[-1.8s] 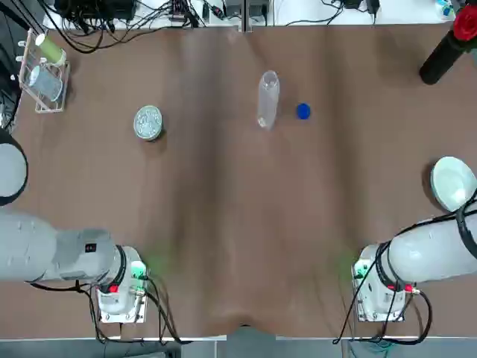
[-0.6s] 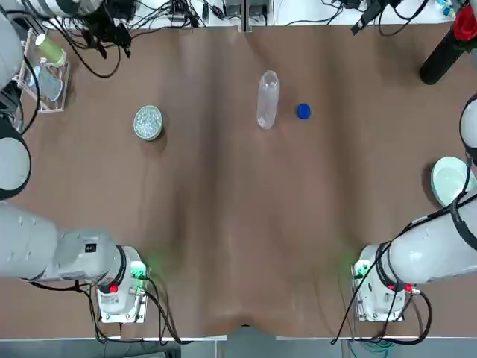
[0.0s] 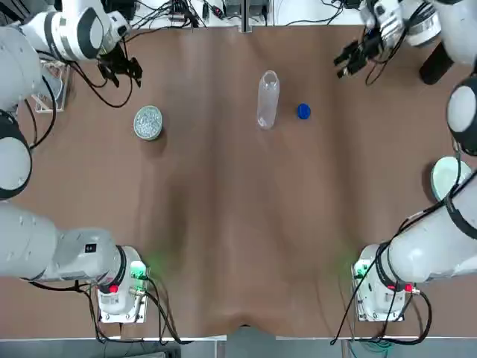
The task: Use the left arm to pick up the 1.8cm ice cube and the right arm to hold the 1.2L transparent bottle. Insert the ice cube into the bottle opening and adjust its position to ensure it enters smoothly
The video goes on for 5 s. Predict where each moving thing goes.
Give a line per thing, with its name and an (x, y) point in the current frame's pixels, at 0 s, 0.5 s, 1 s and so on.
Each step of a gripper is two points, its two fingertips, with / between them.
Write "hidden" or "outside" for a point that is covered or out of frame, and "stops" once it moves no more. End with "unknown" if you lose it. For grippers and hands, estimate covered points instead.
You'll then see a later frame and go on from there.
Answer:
left gripper: (117, 87)/(140, 87) (123, 104)/(145, 104) (127, 113)/(148, 113) (131, 122)/(151, 121) (133, 126)/(153, 126) (134, 128)/(153, 128) (135, 128)/(154, 129) (136, 128)/(155, 129) (139, 127)/(154, 129) stops
right gripper: (334, 63)/(338, 77) (312, 84)/(317, 103) (292, 84)/(296, 106) (284, 88)/(286, 110) (278, 92)/(280, 114) (276, 93)/(276, 115) (274, 93)/(272, 116) stops

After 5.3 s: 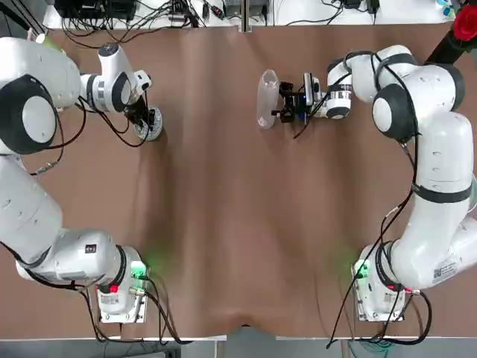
clear ice cube: (146, 125) (145, 121) (144, 116) (143, 100) (142, 78) (153, 62) (168, 49) (190, 44) (211, 37) (236, 46) (254, 54)
left gripper: (142, 126)/(151, 128) (141, 122)/(151, 124) (139, 117)/(150, 120) (139, 102)/(149, 105) (139, 80)/(149, 83) (149, 65)/(160, 68) (165, 52)/(176, 55) (185, 48)/(197, 49) (206, 42)/(218, 42) (232, 52)/(243, 51) (249, 59)/(261, 57)

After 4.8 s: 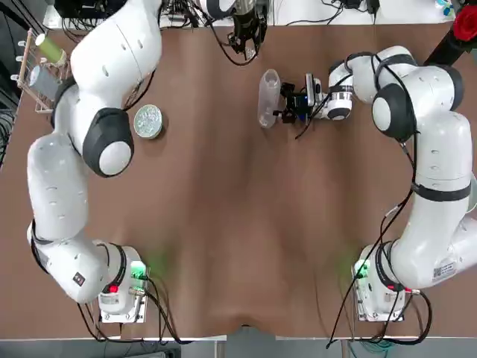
clear ice cube: (250, 50) (261, 60) (266, 63) (270, 66) (271, 68) (272, 70) (269, 81) (265, 115) stops
left gripper: (245, 55)/(256, 54) (256, 65)/(268, 63) (261, 67)/(273, 65) (265, 69)/(277, 67) (266, 71)/(278, 68) (267, 72)/(279, 70) (261, 72)/(282, 67) (258, 72)/(283, 62) (238, 54)/(264, 48) (194, 29)/(218, 27) (149, 3)/(173, 5)
right gripper: (275, 92)/(273, 113) (275, 92)/(273, 113) (275, 93)/(272, 114) (274, 93)/(272, 114) (274, 94)/(272, 115) (274, 95)/(271, 116) (274, 95)/(271, 116) (274, 93)/(272, 116) (280, 92)/(283, 115) (298, 85)/(303, 105) (316, 78)/(323, 95)

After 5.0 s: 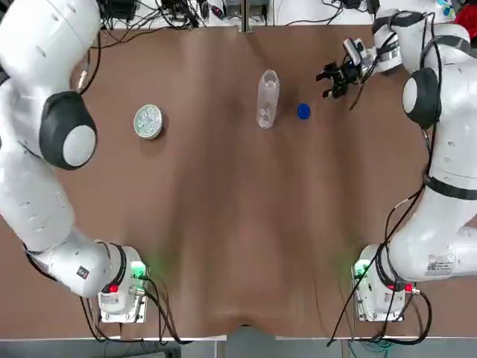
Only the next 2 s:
right gripper: (316, 78)/(323, 95) (349, 55)/(356, 68) (376, 39)/(378, 43) (403, 16)/(405, 20) outside

